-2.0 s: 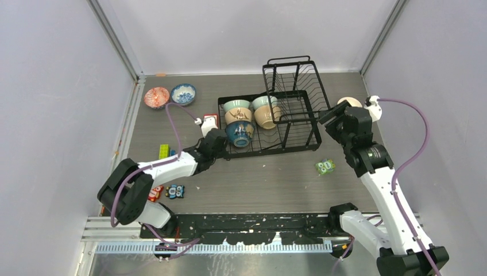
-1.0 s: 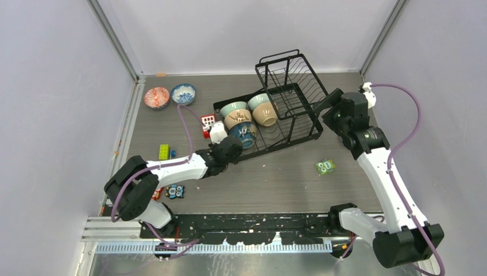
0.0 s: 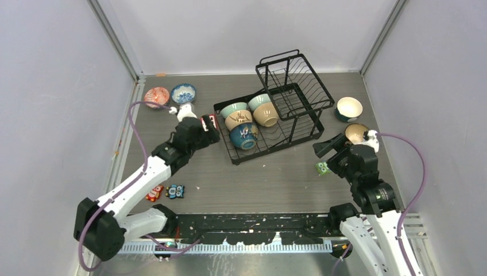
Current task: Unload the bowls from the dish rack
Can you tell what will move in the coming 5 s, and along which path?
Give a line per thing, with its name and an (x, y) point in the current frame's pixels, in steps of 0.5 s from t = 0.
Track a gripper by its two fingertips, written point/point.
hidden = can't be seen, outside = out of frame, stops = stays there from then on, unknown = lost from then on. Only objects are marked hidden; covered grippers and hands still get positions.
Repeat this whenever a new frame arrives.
black wire dish rack: (277, 110) (277, 110) (277, 110) (277, 110) (277, 110) (277, 110) (275, 115) (275, 120) (276, 125) (278, 128) (278, 129)
pale green bowl: (234, 111) (234, 111) (234, 111) (234, 111) (234, 111) (234, 111) (232, 121) (231, 131) (236, 139) (238, 142) (239, 146)
pale green bowl: (261, 104) (261, 104) (261, 104) (261, 104) (261, 104) (261, 104) (258, 110) (256, 116) (259, 122) (260, 124) (260, 126)
beige patterned bowl: (239, 120) (239, 120) (239, 120) (239, 120) (239, 120) (239, 120) (238, 130) (240, 140) (245, 148) (247, 151) (249, 154)
plain tan bowl: (266, 114) (266, 114) (266, 114) (266, 114) (266, 114) (266, 114) (265, 120) (265, 126) (269, 131) (270, 133) (271, 136)
dark blue bowl: (244, 136) (244, 136) (244, 136) (244, 136) (244, 136) (244, 136) (246, 145) (249, 154) (258, 161) (260, 164) (262, 168)
robot's left gripper: (201, 138)/(218, 132) (200, 120)/(213, 114) (205, 104)/(217, 101) (205, 104)/(217, 104) (207, 108)/(217, 108) (214, 108)/(216, 108) (210, 119)/(212, 119) (209, 131)/(211, 131) (214, 140)/(216, 140) (215, 144)/(217, 144) (215, 149)/(217, 148)
robot's right gripper: (314, 145)/(329, 158) (305, 154)/(319, 166) (304, 155)/(318, 167) (303, 156)/(318, 167) (303, 156)/(318, 167) (305, 152)/(320, 164) (311, 137)/(327, 149) (317, 114)/(334, 127) (309, 106)/(328, 120) (319, 111)/(339, 126) (311, 111)/(330, 125)

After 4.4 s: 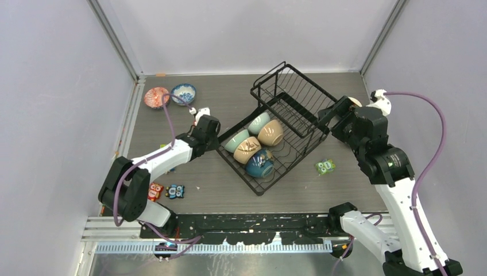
black wire dish rack: (278, 127) (278, 129) (277, 129) (275, 123) (271, 116) (271, 114) (275, 116) stops
pale green bowl: (259, 124) (260, 126) (260, 127) (256, 121) (252, 116) (252, 115) (255, 117) stops
beige patterned bowl: (247, 150) (249, 153) (249, 154) (250, 149) (251, 145) (254, 143) (258, 145) stops
plain tan bowl: (270, 133) (271, 135) (271, 135) (268, 128) (266, 122) (266, 120) (269, 121) stops
dark blue bowl: (259, 164) (261, 167) (262, 167) (266, 160) (268, 152) (271, 150) (277, 152) stops
robot's left gripper: (215, 143)/(217, 143) (215, 149)/(217, 148) (215, 149)/(217, 148) (216, 148)/(218, 148) (217, 148)/(219, 147) (219, 148)/(221, 147) (221, 152)/(232, 150) (216, 144)/(231, 145) (220, 136)/(231, 139) (222, 143)/(229, 143) (226, 150)/(228, 150)
robot's right gripper: (320, 112)/(340, 126) (311, 112)/(330, 126) (304, 108)/(324, 121) (298, 95)/(317, 107) (290, 82)/(308, 93) (292, 81)/(311, 93) (311, 79)/(331, 93) (316, 115)/(335, 127) (301, 151)/(317, 163) (296, 147)/(310, 159) (292, 140)/(303, 147)

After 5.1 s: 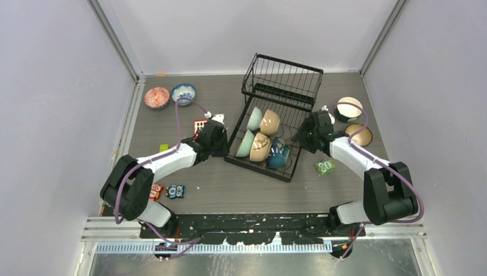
black wire dish rack: (275, 117) (275, 118) (274, 120) (269, 120) (264, 118) stops
pale green bowl: (256, 119) (255, 120) (254, 122) (251, 122) (246, 121) stops
plain tan bowl: (269, 123) (269, 123) (268, 126) (265, 125) (260, 123) stops
robot's left gripper: (226, 151)/(229, 151) (226, 152)/(228, 152) (225, 153)/(227, 153) (223, 157)/(225, 157) (222, 157)/(224, 156) (217, 150)/(225, 150) (213, 151)/(227, 150) (209, 148)/(226, 151) (218, 141)/(232, 144) (227, 138)/(236, 136) (232, 141)/(238, 139)
robot's right gripper: (292, 139)/(302, 146) (291, 138)/(304, 146) (300, 146)/(309, 151) (297, 146)/(300, 149) (291, 139)/(296, 141) (294, 135)/(308, 142) (295, 139)/(311, 146) (298, 143)/(314, 150) (295, 155)/(309, 161) (292, 157)/(304, 163) (290, 158)/(301, 164)

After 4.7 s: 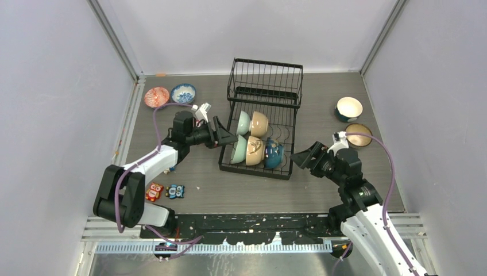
pale green bowl: (240, 149) (240, 149) (240, 149) (240, 149) (240, 149) (240, 149) (238, 150) (236, 151) (235, 148) (234, 142) (233, 137)
robot's left gripper: (230, 142)/(237, 138) (235, 145)/(241, 143) (237, 150)/(242, 148) (239, 150)/(243, 148) (241, 151)/(245, 150) (244, 149)/(245, 149) (243, 148)/(243, 148) (239, 148)/(239, 148) (238, 143)/(239, 142) (235, 139)/(236, 139) (234, 134)/(235, 134)

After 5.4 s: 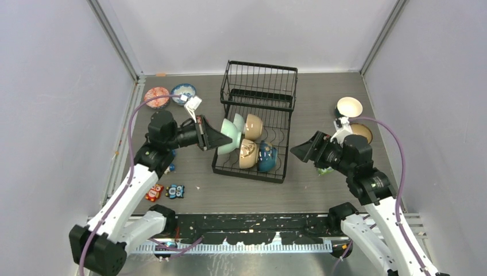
pale green bowl: (230, 136) (231, 160) (233, 181) (236, 191) (239, 200) (241, 206) (241, 209) (240, 210) (240, 209) (249, 195) (260, 176)
robot's left gripper: (231, 139)/(231, 139) (232, 178)/(232, 179) (234, 198)/(235, 199) (234, 205)/(233, 207) (236, 213)/(235, 214) (236, 218)/(235, 219) (235, 220)/(234, 221) (235, 221)/(234, 222) (235, 220)/(232, 224) (237, 191)/(237, 220) (234, 176)/(252, 200)
robot's right gripper: (291, 150)/(304, 154) (292, 136)/(306, 136) (264, 158)/(281, 151) (251, 165)/(267, 155) (246, 182)/(259, 169) (248, 192)/(258, 180) (248, 196)/(254, 188) (247, 199)/(253, 190) (248, 197)/(249, 196) (254, 185)/(255, 184) (276, 169)/(277, 168)

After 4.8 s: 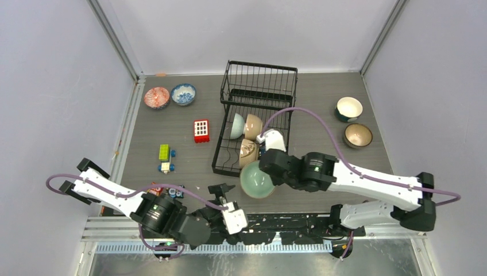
pale green bowl: (259, 179) (263, 169) (262, 168) (261, 167) (260, 166) (257, 167) (254, 168) stops
robot's left gripper: (235, 186)/(245, 215) (228, 165)/(253, 172) (230, 163)/(251, 162) (233, 162)/(246, 161) (239, 164)/(247, 164) (241, 163)/(244, 163) (239, 164)/(240, 164) (235, 162)/(236, 162) stops
robot's right gripper: (271, 172)/(272, 171) (278, 164)/(279, 164) (276, 165)/(278, 165) (275, 166)/(277, 166) (273, 165)/(275, 165) (272, 164)/(273, 164) (263, 164)/(276, 164) (257, 161)/(281, 159) (263, 156)/(287, 151) (260, 161)/(273, 158) (262, 163)/(270, 161)

